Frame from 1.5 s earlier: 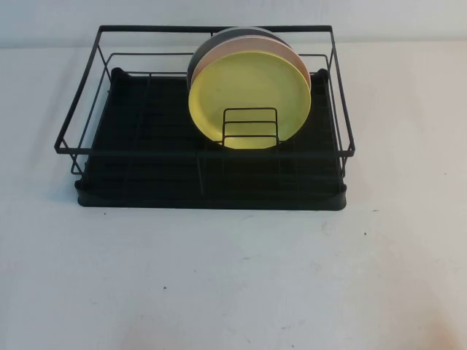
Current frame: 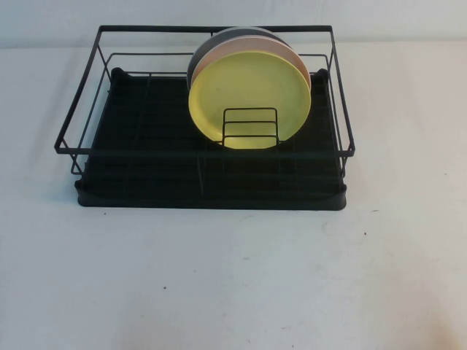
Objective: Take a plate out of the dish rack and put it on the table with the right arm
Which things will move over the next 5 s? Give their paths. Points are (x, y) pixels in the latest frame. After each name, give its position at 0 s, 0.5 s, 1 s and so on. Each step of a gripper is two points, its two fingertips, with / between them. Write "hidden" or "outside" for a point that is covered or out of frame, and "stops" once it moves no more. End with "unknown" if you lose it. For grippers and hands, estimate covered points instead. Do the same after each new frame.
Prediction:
yellow plate: (250, 100) (250, 100) (250, 100) (250, 100) (250, 100) (250, 100) (250, 100) (250, 100) (250, 100) (250, 99) (244, 64)
robot's right gripper: outside outside outside outside outside (395, 84)/(395, 84) (281, 62)/(292, 49) (262, 74)/(273, 52) (262, 67)/(271, 48) (267, 68)/(274, 54) (269, 39)/(271, 34)

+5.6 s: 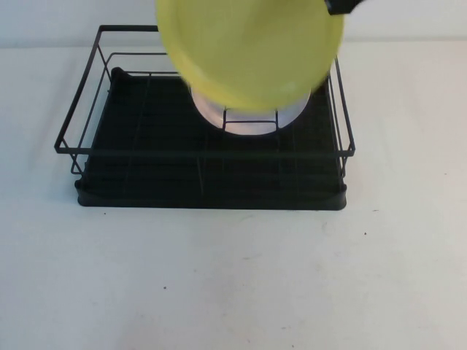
yellow plate: (250, 26) (243, 245) (248, 247) (250, 253) (250, 259) stops
robot's right gripper: outside (293, 207)/(297, 206) (299, 230)/(303, 231) (297, 225)/(316, 229) (307, 207)/(311, 207) (400, 239)/(400, 239) (466, 312)/(466, 312) outside outside outside outside

